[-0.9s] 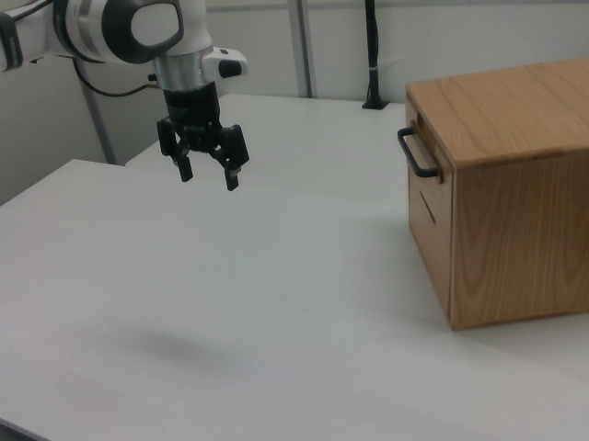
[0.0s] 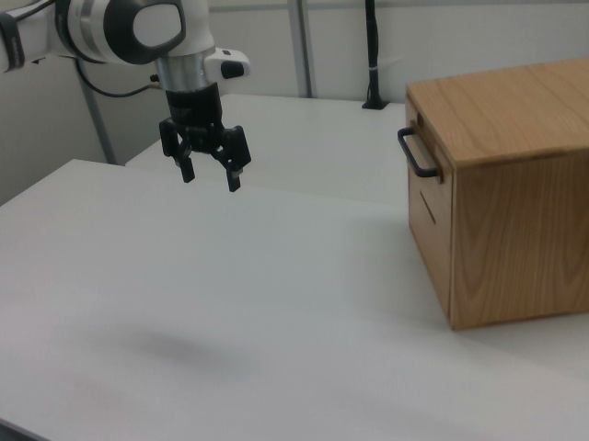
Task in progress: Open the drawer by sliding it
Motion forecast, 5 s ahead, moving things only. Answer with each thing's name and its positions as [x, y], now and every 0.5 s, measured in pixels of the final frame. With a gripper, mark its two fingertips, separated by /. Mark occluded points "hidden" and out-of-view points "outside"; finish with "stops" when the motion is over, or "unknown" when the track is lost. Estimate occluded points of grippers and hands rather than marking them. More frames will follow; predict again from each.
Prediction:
wooden drawer with black handle: [486, 165] [486, 165] [486, 165] [486, 165] [486, 165] [486, 165] [486, 165] [469, 168] [431, 174] [406, 179] [400, 180]
gripper: [235, 190]/[193, 182] [235, 190]/[193, 183] [253, 173]/[209, 169] [338, 145]/[293, 168] [401, 140]/[366, 169] [439, 146]/[408, 176] [437, 149]/[417, 168] [430, 150]/[410, 169] [390, 156]/[368, 173] [327, 160]/[307, 173] [280, 165]/[270, 171]

